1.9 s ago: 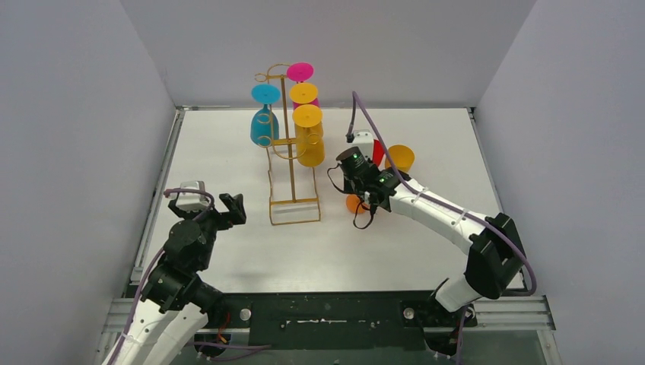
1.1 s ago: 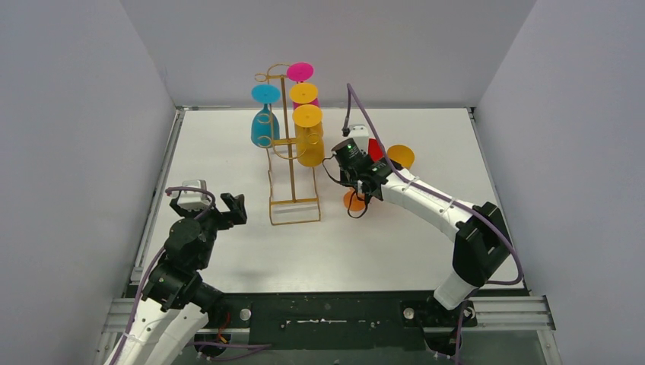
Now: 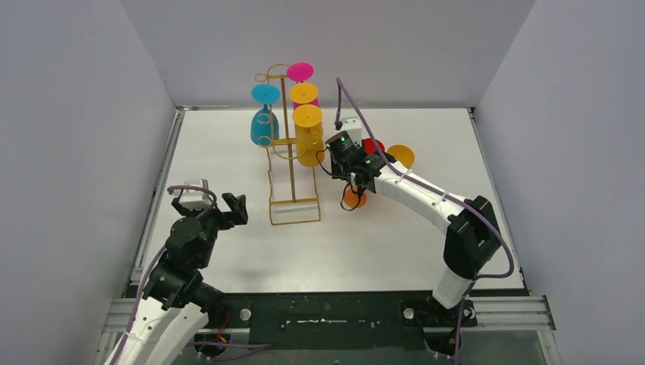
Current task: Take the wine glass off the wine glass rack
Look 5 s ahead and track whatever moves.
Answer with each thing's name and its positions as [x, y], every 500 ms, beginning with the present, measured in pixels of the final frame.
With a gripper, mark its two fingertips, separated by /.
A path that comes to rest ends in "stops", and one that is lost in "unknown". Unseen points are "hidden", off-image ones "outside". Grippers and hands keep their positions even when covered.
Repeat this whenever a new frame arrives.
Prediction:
blue wine glass: [265, 118] [265, 118] [265, 118] [265, 118] [265, 118] [265, 118] [265, 118] [260, 112] [258, 108] [257, 108] [248, 104]
robot's left gripper: [210, 197]/[243, 195] [226, 195]/[258, 196] [226, 170]/[258, 170] [219, 125]/[236, 116] [235, 91]/[246, 84] [248, 91]/[260, 85] [256, 92]/[261, 89] [257, 88]/[259, 87] [258, 87]/[259, 86] [254, 87]/[254, 86] [243, 83]/[243, 83]
robot's right gripper: [340, 169]/[352, 168] [345, 172]/[370, 171] [365, 167]/[394, 168] [367, 172]/[397, 172] stops

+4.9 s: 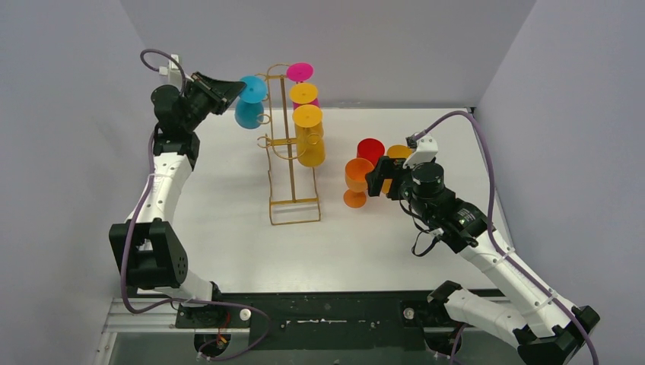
blue wine glass: [250, 104] [236, 107] [230, 137] [241, 181] [273, 210] [306, 219] [309, 214] [314, 208] stops
robot's left gripper: [244, 83]/[244, 82] [236, 84]/[236, 83] [220, 118]/[221, 117] [238, 168]/[239, 168] [270, 196]/[271, 196] [305, 210]/[305, 211] [304, 208]/[305, 209] [304, 211]/[308, 215] [311, 224]/[314, 228] stops
robot's right gripper: [367, 175]/[399, 174] [367, 175]/[399, 174] [365, 171]/[395, 169] [362, 172]/[390, 169] [349, 177]/[372, 173] [321, 202]/[331, 196] [315, 216]/[316, 214] [318, 215]/[318, 213] stops

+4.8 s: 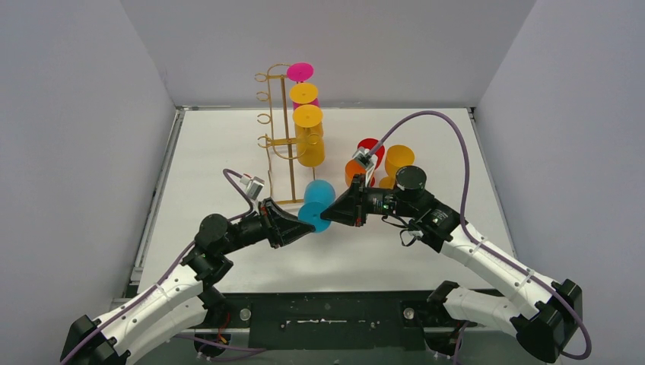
blue wine glass: [317, 205] [314, 204] [313, 207] [319, 221] [324, 234] [321, 235] [321, 240] stops
robot's left gripper: [314, 224]/[314, 225] [315, 224]/[315, 224] [309, 231]/[309, 232] [308, 262]/[308, 264] [305, 271]/[304, 273] [301, 271]/[300, 273] stops
robot's right gripper: [321, 215]/[321, 214] [320, 216]/[322, 213] [334, 197]/[346, 185] [346, 181]/[361, 174] [340, 208]/[342, 196] [337, 216]/[337, 209] [331, 220]/[331, 216] [332, 221]/[332, 218] stops

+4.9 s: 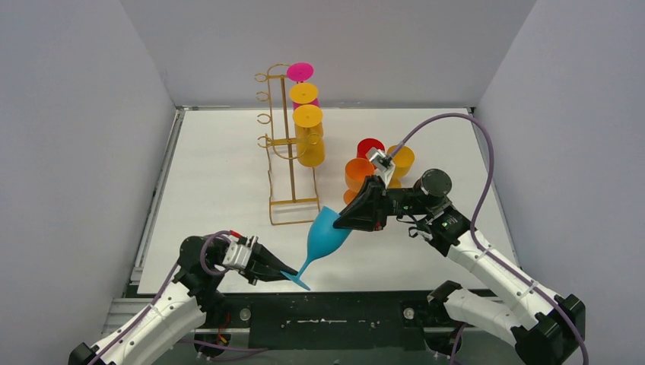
blue wine glass: [322, 242] [326, 231] [352, 217] [385, 204] [399, 198] [393, 197] [392, 193] stops
robot's left gripper: [299, 274]/[298, 277] [300, 244]/[297, 276] [268, 200]/[289, 227] [225, 189]/[256, 191] [215, 197]/[247, 194] stops
robot's right gripper: [333, 223]/[333, 221] [336, 223]/[336, 221] [351, 214]/[353, 212] [387, 191]/[390, 190] [391, 186]/[394, 186] [386, 183]/[389, 183] [382, 182]/[384, 182] [380, 180]/[384, 181] [378, 177]/[382, 178] [377, 172]/[383, 172] [350, 179]/[364, 176]

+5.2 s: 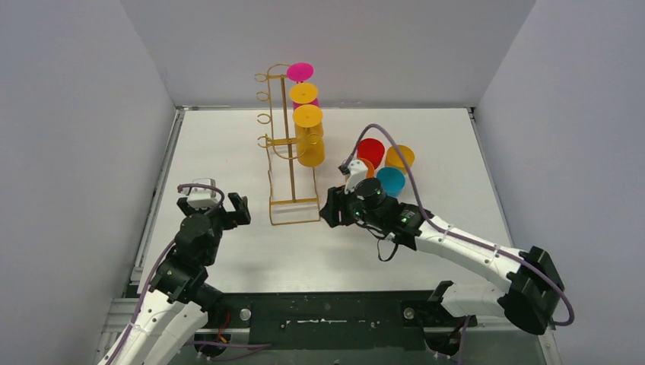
gold wire glass rack: [288, 145] [288, 145] [288, 145] [277, 144] [266, 144] [257, 145] stops
yellow wine glass: [309, 137] [309, 137] [309, 137] [298, 140] [287, 142] [275, 144] stops
yellow wine glass: [306, 115] [306, 115] [306, 115] [300, 117] [293, 119] [286, 122] stops
robot's left gripper: [211, 199]/[244, 196] [200, 200]/[234, 193] [201, 200]/[234, 194] [200, 200]/[233, 194] [177, 206]/[209, 193] [166, 211]/[197, 194] [172, 209]/[204, 194] [179, 206]/[212, 193] stops
robot's right gripper: [321, 212]/[336, 206] [307, 216]/[325, 210] [305, 212]/[325, 207] [296, 218]/[314, 212] [260, 225]/[279, 216] [258, 231]/[277, 220] [276, 204]/[297, 196] [286, 140]/[303, 141] [279, 132]/[290, 136] [290, 133]/[302, 138] [276, 120]/[286, 123]

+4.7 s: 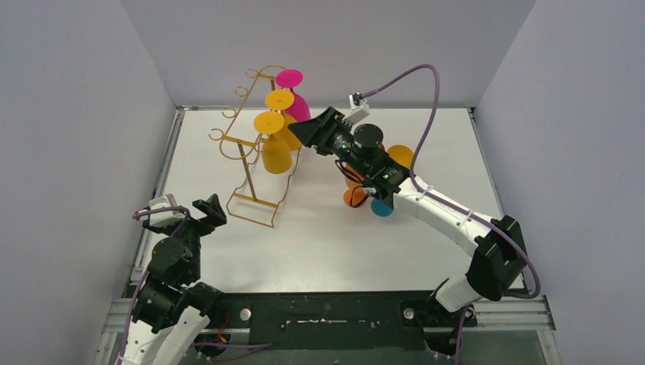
yellow wine glass: [274, 144] [274, 144] [271, 142] [278, 141] [278, 137] [278, 135] [279, 138] [279, 140] [287, 140] [293, 154] [301, 174]
robot's left gripper: [181, 205]/[214, 194] [182, 205]/[215, 194] [182, 205]/[215, 194] [182, 205]/[215, 193] [182, 205]/[215, 193] [182, 205]/[215, 193] [182, 204]/[215, 193] [183, 204]/[216, 193] [183, 204]/[216, 193] [192, 200]/[226, 196] [250, 200]/[273, 208]
robot's right gripper: [290, 126]/[301, 130] [271, 125]/[280, 128] [276, 124]/[282, 126] [278, 123]/[280, 124] [283, 121]/[284, 122] [286, 122]/[287, 123] [286, 124]/[287, 126] [288, 129]/[289, 130] [296, 132]/[297, 133] [302, 154]/[303, 154] [308, 178]/[310, 177]

